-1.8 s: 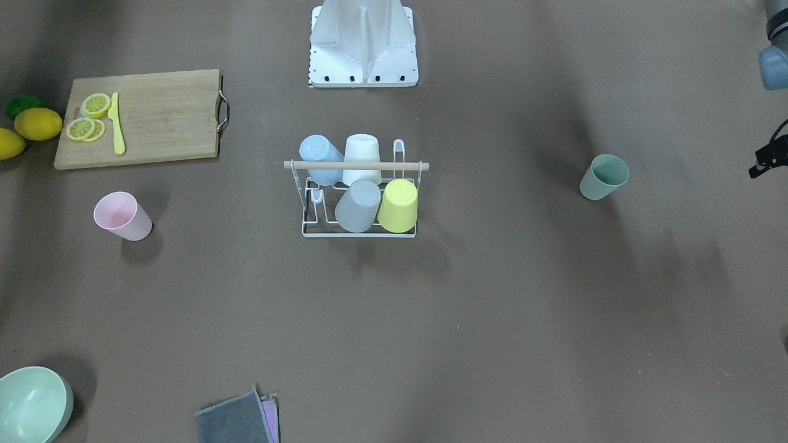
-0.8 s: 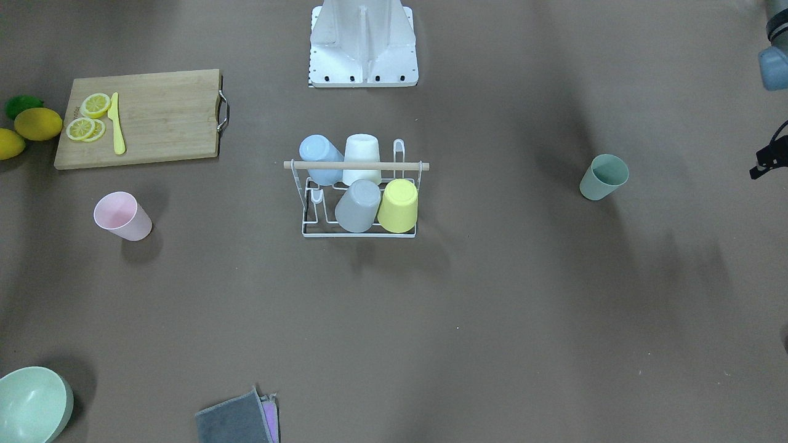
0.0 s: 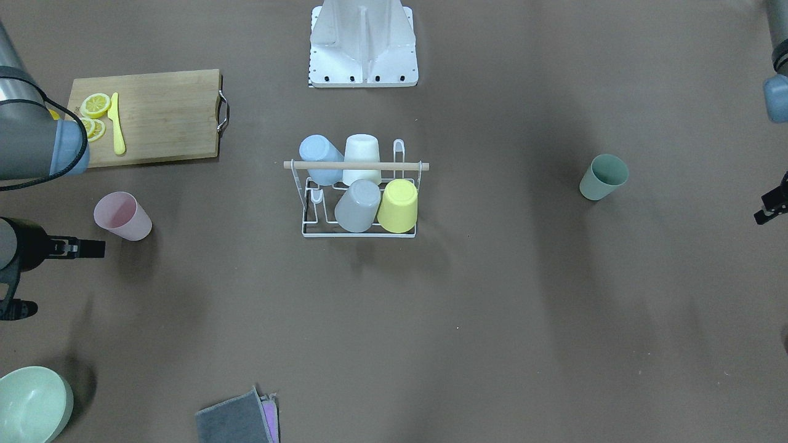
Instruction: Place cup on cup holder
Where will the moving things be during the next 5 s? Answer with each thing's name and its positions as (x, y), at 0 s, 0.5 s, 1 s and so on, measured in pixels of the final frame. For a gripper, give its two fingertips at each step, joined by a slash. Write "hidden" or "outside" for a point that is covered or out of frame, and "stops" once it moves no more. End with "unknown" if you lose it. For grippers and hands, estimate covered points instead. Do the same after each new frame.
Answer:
robot's left gripper: outside/(758, 219) outside/(755, 262) (787, 244)/(737, 257) (721, 225)/(675, 237) (672, 212)/(629, 222) (643, 204)/(602, 213) (637, 200)/(596, 208) (629, 196)/(589, 201) (627, 187)/(587, 189) (625, 179)/(585, 181) (611, 176)/(575, 177)
robot's right gripper: (99, 249)/(46, 246) (134, 258)/(84, 259) (132, 254)/(83, 259) (132, 248)/(83, 251) (140, 242)/(91, 245) (144, 237)/(97, 239) (148, 232)/(103, 234) (149, 229)/(104, 231) (147, 222)/(104, 225) (149, 219)/(107, 223) (146, 219)/(112, 221)

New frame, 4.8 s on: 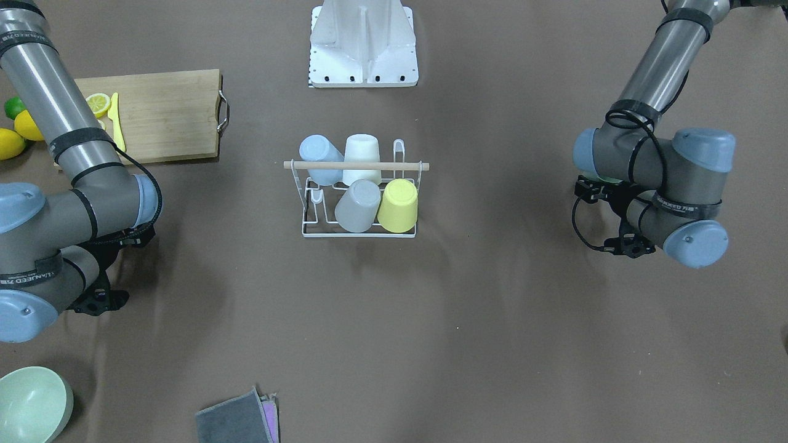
pink cup: hidden hidden (95, 236) (100, 251) (92, 248) (61, 214) (29, 180) (29, 171) (67, 168) (142, 166) (218, 165)
mint green cup: hidden hidden hidden hidden (663, 214) (680, 247) (698, 281) (632, 243) (554, 195) (480, 149) (405, 104)
robot's left gripper: (618, 178)/(579, 179) (605, 174)/(577, 175) (612, 177)/(584, 178) (653, 197)/(622, 198) (668, 246)/(638, 244) (688, 297)/(659, 292) (720, 314)/(687, 298) (639, 258)/(605, 230) (527, 187)/(493, 156) (432, 132)/(402, 105) (409, 119)/(380, 93)
robot's right gripper: (148, 219)/(109, 222) (142, 222)/(109, 225) (120, 235)/(89, 243) (120, 251)/(96, 272) (118, 230)/(108, 265) (70, 174)/(83, 221) (24, 151)/(42, 200) (13, 136)/(33, 185) (75, 135)/(96, 181) (140, 134)/(160, 177) (211, 137)/(230, 176)

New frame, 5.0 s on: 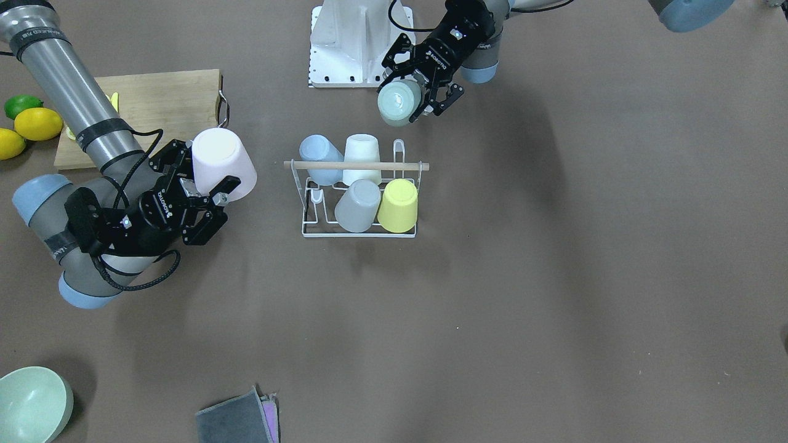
pink cup: (223, 165) (253, 174) (284, 183) (304, 186) (313, 182) (322, 179) (323, 192) (324, 205) (321, 204) stops
mint green cup: (400, 101) (400, 114) (400, 127) (400, 138) (399, 147) (399, 156) stops
robot's left gripper: (409, 120)/(380, 94) (415, 137)/(385, 114) (412, 151)/(382, 129) (412, 155)/(382, 133) (422, 159)/(381, 130) (461, 184)/(413, 157) (579, 287)/(522, 275) (650, 330)/(595, 325) (710, 308)/(661, 304) outside/(751, 259) outside
robot's right gripper: (214, 137)/(233, 176) (261, 150)/(275, 186) (291, 163)/(304, 198) (308, 163)/(322, 196) (316, 161)/(331, 192) (324, 157)/(340, 187) (320, 158)/(335, 189) (315, 157)/(334, 195) (301, 166)/(319, 213) (245, 194)/(273, 252) (179, 280)/(196, 297)

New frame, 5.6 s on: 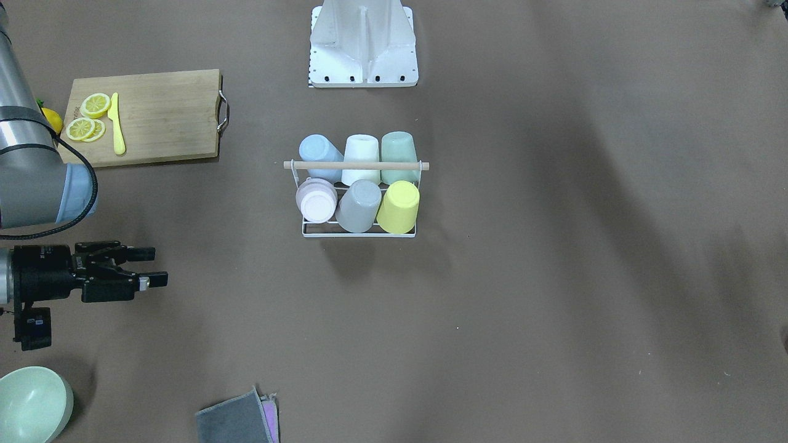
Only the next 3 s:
robot's right gripper: (169, 279)/(158, 256) (106, 221)/(73, 205) (59, 165)/(16, 169) (25, 157)/outside outside outside outside

